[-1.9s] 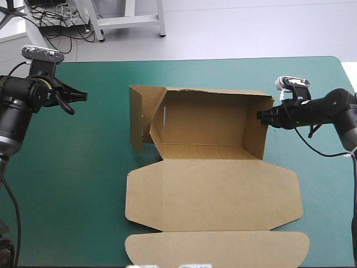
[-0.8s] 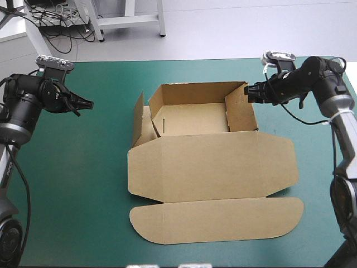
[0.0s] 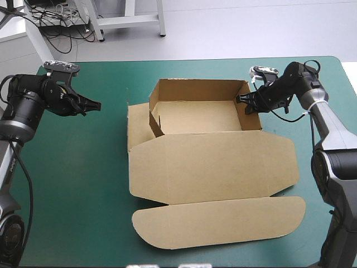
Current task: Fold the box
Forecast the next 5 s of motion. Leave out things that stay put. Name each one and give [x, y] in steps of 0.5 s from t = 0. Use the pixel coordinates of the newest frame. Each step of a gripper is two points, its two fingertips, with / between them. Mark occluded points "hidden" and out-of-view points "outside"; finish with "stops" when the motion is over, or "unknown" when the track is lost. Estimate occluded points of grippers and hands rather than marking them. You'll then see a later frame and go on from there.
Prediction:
brown cardboard box: [211, 166] [223, 140] [222, 124] [212, 120] [204, 122] [190, 140] [176, 150] [170, 158] [155, 163] [146, 165] [147, 168]
left gripper: [81, 112]/[79, 112] [70, 105]/[68, 107] [72, 101]/[71, 103] [94, 91]/[93, 94] [115, 76]/[115, 80] [119, 77]/[119, 81] [128, 79]/[128, 84] [126, 96]/[125, 101] [113, 113]/[109, 115] [102, 119]/[96, 121] [100, 123]/[96, 124]
right gripper: [246, 112]/[250, 112] [270, 93]/[274, 93] [277, 80]/[281, 80] [270, 76]/[274, 76] [261, 77]/[265, 77] [236, 86]/[240, 86] [216, 90]/[219, 90] [204, 93]/[208, 93] [191, 98]/[195, 98] [187, 103]/[191, 103] [194, 111]/[198, 111]

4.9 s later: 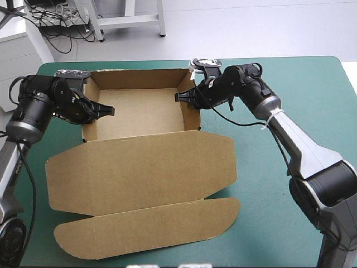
brown cardboard box: [142, 165] [163, 178] [174, 187] [176, 191] [176, 191] [176, 190] [176, 190] [176, 190] [176, 190] [178, 192] [191, 184]
left gripper: [94, 121]/[89, 121] [119, 131]/[114, 131] [133, 140]/[129, 140] [140, 139]/[135, 139] [146, 126]/[139, 125] [152, 112]/[143, 112] [126, 113]/[114, 103] [94, 116]/[79, 95] [66, 128]/[47, 97] [78, 236]/[64, 206] [85, 252]/[71, 222]
right gripper: [189, 107]/[192, 107] [210, 122]/[213, 122] [221, 135]/[225, 135] [223, 134]/[227, 134] [220, 120]/[225, 120] [216, 106]/[222, 106] [217, 114]/[225, 113] [218, 126]/[229, 125] [219, 138]/[233, 136] [219, 142]/[230, 140] [233, 134]/[236, 133]

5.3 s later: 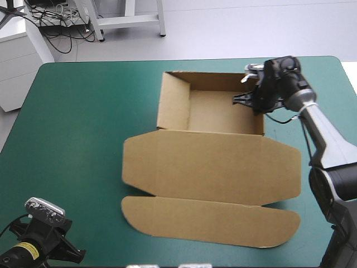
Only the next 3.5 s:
brown cardboard box: [211, 162] [288, 152] [307, 157] [308, 161] stops
right gripper: [255, 114]/[259, 114] [335, 109]/[339, 109] outside outside outside [320, 138]/[347, 136] [290, 224]/[311, 211] [284, 248]/[305, 231]

